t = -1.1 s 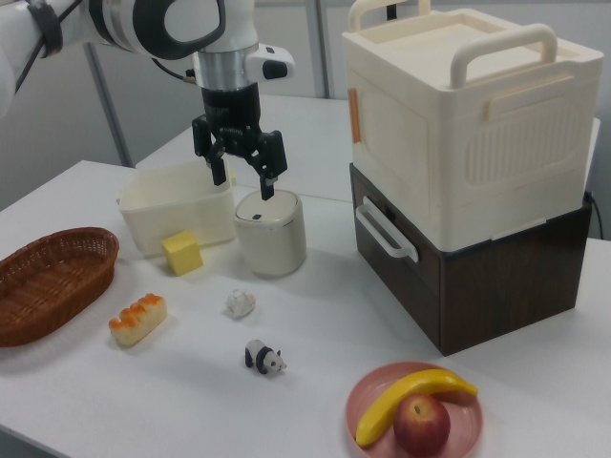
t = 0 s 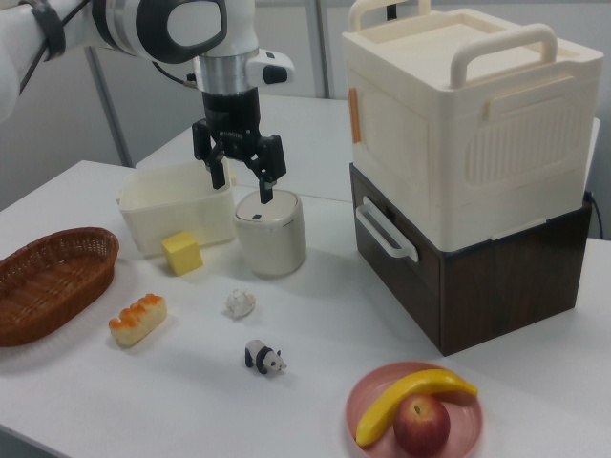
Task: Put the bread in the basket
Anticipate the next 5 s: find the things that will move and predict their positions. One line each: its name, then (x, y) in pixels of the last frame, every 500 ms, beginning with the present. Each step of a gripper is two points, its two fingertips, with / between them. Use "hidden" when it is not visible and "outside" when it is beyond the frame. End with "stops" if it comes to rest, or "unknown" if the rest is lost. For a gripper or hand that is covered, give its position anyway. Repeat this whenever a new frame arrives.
bread with orange topping: (137, 320) (137, 320) (137, 320) (138, 309) (140, 285) (142, 261) (116, 260) (74, 273) (54, 267) (50, 264) (50, 264)
black robot gripper: (220, 187)/(266, 201) (190, 219)/(232, 231) (160, 251)/(198, 260) (144, 264)/(176, 272) (144, 253)/(170, 261) (145, 242)/(164, 250) (118, 240)/(137, 250) (76, 245)/(97, 256) (115, 235)/(143, 244) (174, 220)/(207, 231) (217, 208)/(254, 222)

